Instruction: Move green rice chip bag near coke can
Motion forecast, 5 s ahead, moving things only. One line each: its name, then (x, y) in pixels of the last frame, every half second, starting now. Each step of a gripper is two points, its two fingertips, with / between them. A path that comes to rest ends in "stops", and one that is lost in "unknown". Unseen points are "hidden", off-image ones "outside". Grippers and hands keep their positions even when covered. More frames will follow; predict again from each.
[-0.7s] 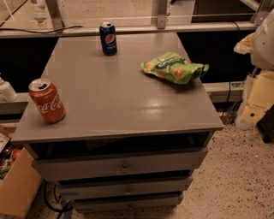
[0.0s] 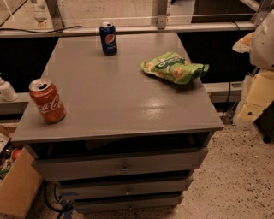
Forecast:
robot gripper: (240, 122)/(234, 48) (215, 115)/(214, 47) (190, 107)/(193, 46) (172, 98)/(177, 47) (166, 88)/(169, 52) (161, 78)/(162, 58) (162, 79)/(164, 56) (167, 85)/(170, 50) (172, 92)/(177, 44) (179, 95)/(181, 52) (181, 89)/(183, 58)

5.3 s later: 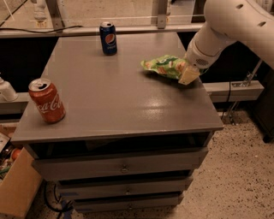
green rice chip bag: (174, 68) (171, 71) (153, 80) (131, 95) (109, 109) (90, 116) (79, 115) (78, 113) (79, 113) (81, 117) (81, 118)
red coke can: (47, 101) (47, 101) (47, 101) (47, 101) (47, 101) (46, 100) (42, 98) (40, 97) stops
robot gripper: (182, 83)/(183, 61) (178, 80)/(180, 61) (166, 90)/(167, 68) (149, 106)/(150, 82) (130, 121)/(129, 96) (113, 128)/(112, 104) (102, 128)/(99, 105) (102, 126)/(98, 103) (102, 126)/(99, 102) (111, 136)/(101, 95) (124, 142)/(112, 74)

